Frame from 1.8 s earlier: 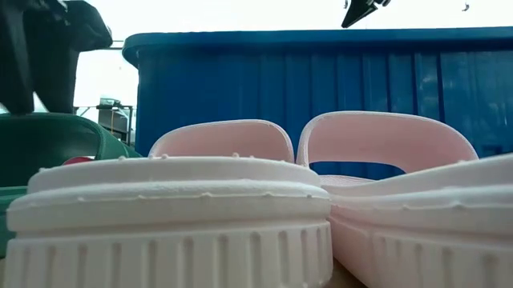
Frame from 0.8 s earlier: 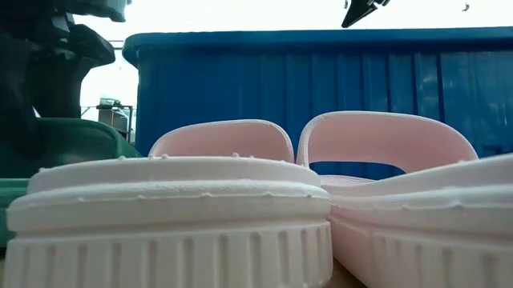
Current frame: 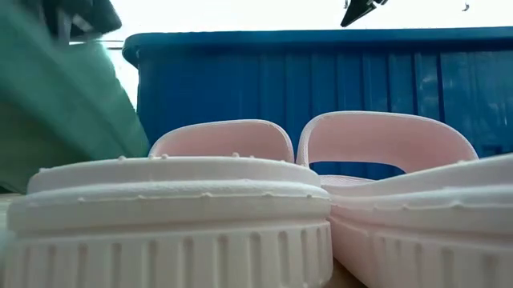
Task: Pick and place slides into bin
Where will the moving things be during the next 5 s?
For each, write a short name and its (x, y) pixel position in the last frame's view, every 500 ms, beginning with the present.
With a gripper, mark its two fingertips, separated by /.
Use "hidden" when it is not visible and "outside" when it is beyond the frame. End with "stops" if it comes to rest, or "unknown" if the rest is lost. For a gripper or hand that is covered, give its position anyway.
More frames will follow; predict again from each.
green slide: (54, 118) (163, 14) (204, 9) (244, 3) (235, 20) hidden hidden hidden hidden hidden hidden
left gripper: (46, 85)/(66, 82) outside outside outside (213, 11)/(223, 14) (215, 62)/(224, 64) (219, 83)/(229, 85) (225, 95)/(234, 96) (226, 106)/(235, 108) (221, 113)/(231, 114) (217, 113)/(228, 114)
right gripper: (341, 26)/(345, 26) (341, 25)/(344, 26) (343, 21)/(346, 22) (345, 18)/(348, 18) (345, 18)/(350, 19) (345, 19)/(351, 19) (345, 20)/(351, 20) (348, 21)/(353, 21) (352, 24)/(358, 24) stops

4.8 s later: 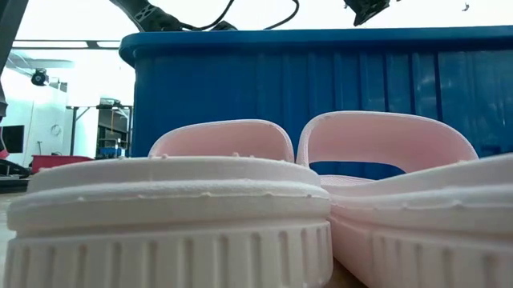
left gripper: (218, 114)/(228, 115) (216, 111)/(227, 113) (214, 108)/(227, 110) (212, 106)/(227, 107) (220, 117)/(234, 118) (220, 119)/(234, 121) (219, 119)/(234, 120) (211, 112)/(228, 113) (204, 105)/(222, 106) stops

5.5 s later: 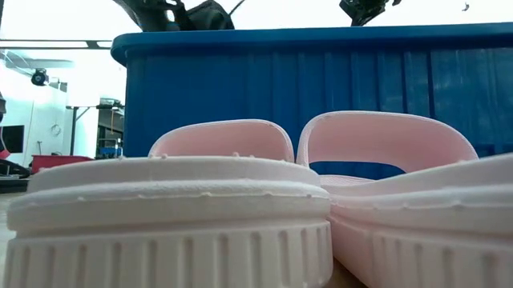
left gripper: (192, 80)/(212, 82) outside outside outside outside outside (115, 33)/(111, 35) (117, 37)/(113, 39) (118, 38)/(114, 41) (118, 43)/(115, 45) (115, 47)/(112, 50)

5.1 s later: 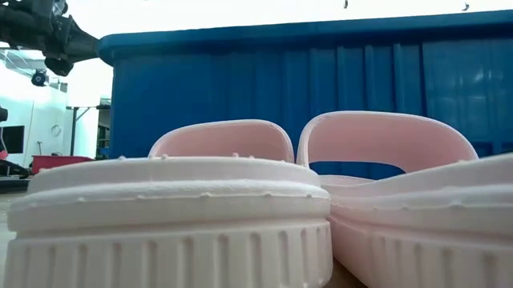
pink slide: (173, 211) (173, 211) (173, 211) (172, 211) (174, 207) (195, 192) hidden hidden hidden hidden hidden
right gripper: outside outside (233, 78)/(238, 66) (240, 140)/(242, 124) (252, 151)/(251, 141) (258, 138)/(256, 134) outside outside outside outside (337, 46)/(343, 48)

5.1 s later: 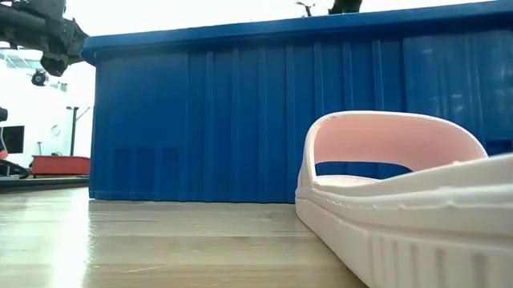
right gripper: (337, 46)/(343, 48) (335, 85)/(341, 86) (337, 98)/(343, 99) (343, 109)/(350, 110) (348, 115)/(354, 117) (350, 116)/(358, 118) (350, 117)/(361, 118) (349, 114)/(362, 116) (348, 110)/(361, 112) (348, 106)/(361, 107) (348, 62)/(359, 66)

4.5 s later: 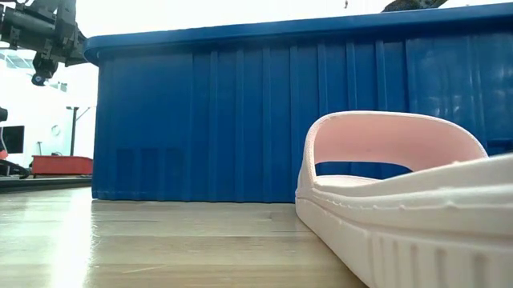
pink slide: (420, 202) (420, 202) (420, 202) (420, 202) (420, 202) (420, 202) (420, 201) (421, 191) (425, 170) (269, 28) hidden
right gripper: (348, 106)/(361, 107) (348, 62)/(359, 66) (362, 12)/(357, 14) outside outside (378, 38)/(380, 22) (386, 102)/(380, 83) (392, 144)/(381, 126) (391, 130)/(385, 122) outside outside

